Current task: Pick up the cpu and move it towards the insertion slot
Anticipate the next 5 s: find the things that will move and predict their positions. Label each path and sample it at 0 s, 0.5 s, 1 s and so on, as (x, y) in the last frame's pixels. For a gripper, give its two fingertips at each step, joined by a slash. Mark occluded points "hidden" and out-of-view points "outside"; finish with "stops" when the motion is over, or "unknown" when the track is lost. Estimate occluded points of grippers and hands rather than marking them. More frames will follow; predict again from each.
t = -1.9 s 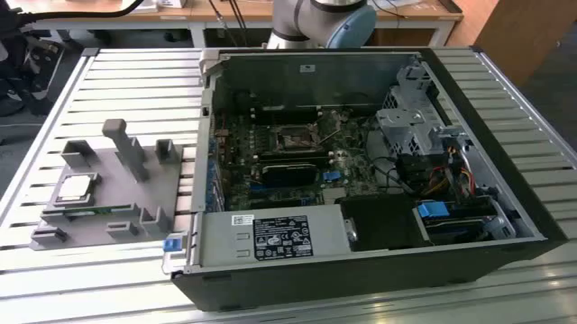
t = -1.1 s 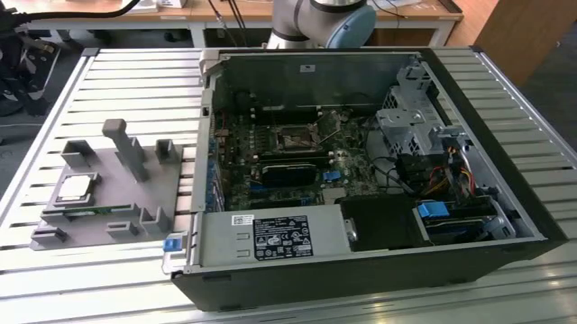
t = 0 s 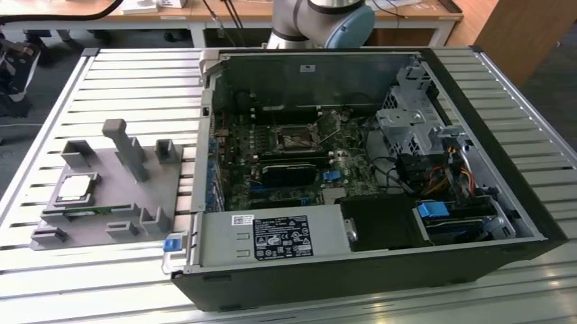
gripper: (23, 111)/(22, 111) (16, 113)/(15, 113) (16, 116)/(15, 116) (18, 118)/(17, 118) (20, 121)/(20, 121) (24, 125)/(23, 125) (27, 129)/(26, 129) (29, 132)/(29, 132) (32, 135)/(31, 135) (35, 138)/(34, 138) (43, 142)/(32, 142)

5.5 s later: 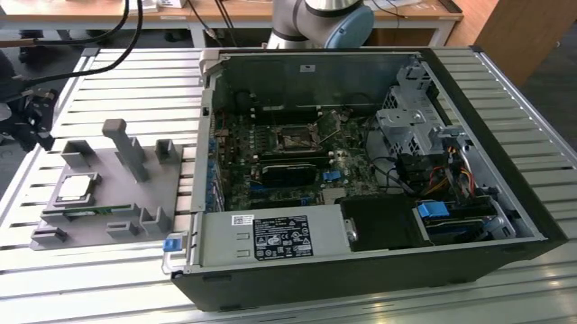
gripper: (46, 145)/(34, 146) (50, 148)/(34, 149) (55, 152)/(34, 153) (62, 155)/(32, 156) (69, 156)/(27, 158) (71, 159)/(30, 161) (73, 162)/(32, 164) (75, 164)/(35, 167) (77, 167)/(37, 169) (78, 169)/(39, 171) (80, 171)/(41, 173)

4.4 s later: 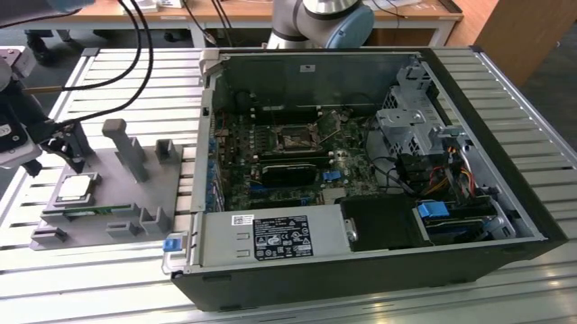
gripper: (78, 168)/(38, 171) (79, 170)/(40, 173) (81, 173)/(43, 175) (83, 175)/(45, 178) (85, 177)/(47, 180) (87, 179)/(49, 182) (88, 181)/(50, 184) (89, 182)/(52, 185) (90, 184)/(53, 186) stops

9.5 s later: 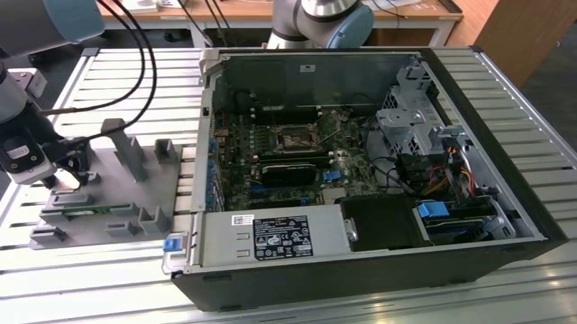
silver square CPU: (68, 180) (66, 178) (64, 176) (62, 175) (60, 173) (59, 171) (57, 170) (55, 168) (53, 166) (51, 164) (49, 162)
gripper: (83, 181)/(54, 183) (81, 180)/(53, 182) (80, 178)/(51, 180) (78, 177)/(49, 179) (77, 175)/(48, 177) (76, 173)/(46, 176) (74, 172)/(44, 174) (72, 170)/(42, 172) (71, 168)/(40, 170) (69, 165)/(38, 168) (67, 163)/(36, 166)

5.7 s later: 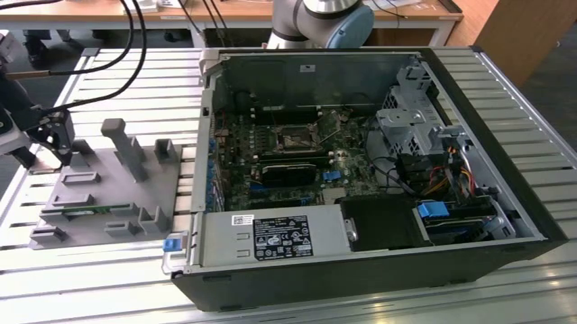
silver square CPU: (46, 159) (43, 157) (41, 155) (39, 152) (36, 150) (34, 147) (31, 144) (28, 141) (25, 138) (22, 136) (19, 132)
gripper: (65, 161)/(33, 163) (63, 158)/(31, 161) (60, 156)/(28, 158) (58, 153)/(26, 155) (56, 150)/(23, 153) (53, 147)/(20, 149) (50, 144)/(16, 146) (48, 141)/(14, 143) (46, 139)/(11, 141) (43, 136)/(8, 138) (40, 132)/(5, 134)

